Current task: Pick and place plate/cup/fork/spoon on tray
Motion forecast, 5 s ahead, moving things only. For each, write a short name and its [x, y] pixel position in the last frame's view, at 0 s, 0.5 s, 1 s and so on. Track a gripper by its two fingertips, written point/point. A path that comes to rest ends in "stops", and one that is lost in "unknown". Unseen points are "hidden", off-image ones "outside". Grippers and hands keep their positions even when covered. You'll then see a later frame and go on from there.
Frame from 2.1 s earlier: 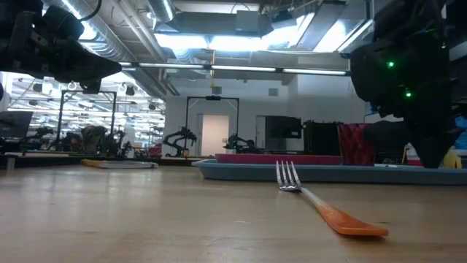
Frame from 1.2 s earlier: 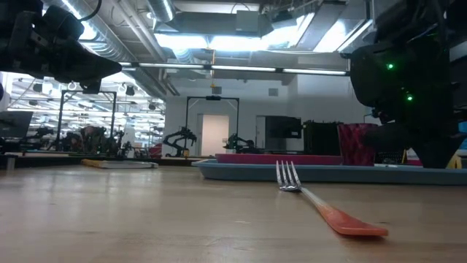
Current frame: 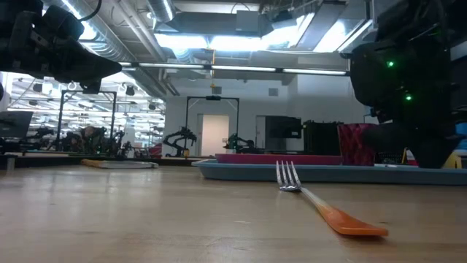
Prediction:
robot's right gripper: [390, 165]/[390, 165] [398, 165]/[398, 165] [404, 165]/[405, 165] [393, 163]/[393, 163] [402, 166]/[402, 166] [400, 167]/[400, 167] [399, 161]/[399, 161] [375, 135]/[375, 135] [324, 118]/[327, 119] [293, 131]/[306, 134] [261, 157]/[280, 160]

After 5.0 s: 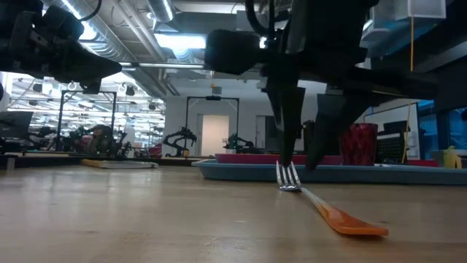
fork with orange handle: [327, 207] [329, 207] [334, 207] [360, 184] [396, 132] [414, 128] [411, 146] [400, 155] [392, 162] [390, 165] [388, 168]
robot's right gripper: [261, 157]/[280, 160] [271, 174]/[289, 176] [272, 183]/[289, 184] [288, 185]/[290, 185] [333, 122]/[334, 122] [362, 114]/[362, 114] [353, 138]/[354, 138] [348, 135]/[349, 135] [352, 150]/[352, 150] [347, 157]/[349, 158] [348, 158]/[352, 158]

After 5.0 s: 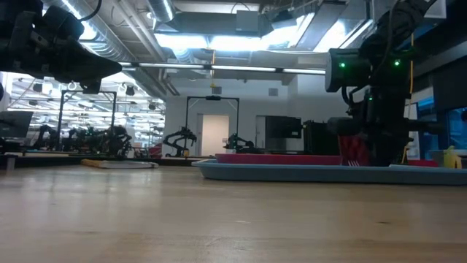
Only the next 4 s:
robot's right gripper: [348, 158]/[352, 158] [341, 139]/[345, 139] [296, 91]/[298, 91] [260, 62]/[261, 64] [264, 70]/[264, 71] [309, 97]/[308, 98] [338, 98]/[337, 100] [349, 93]/[347, 95] [349, 88]/[347, 90]

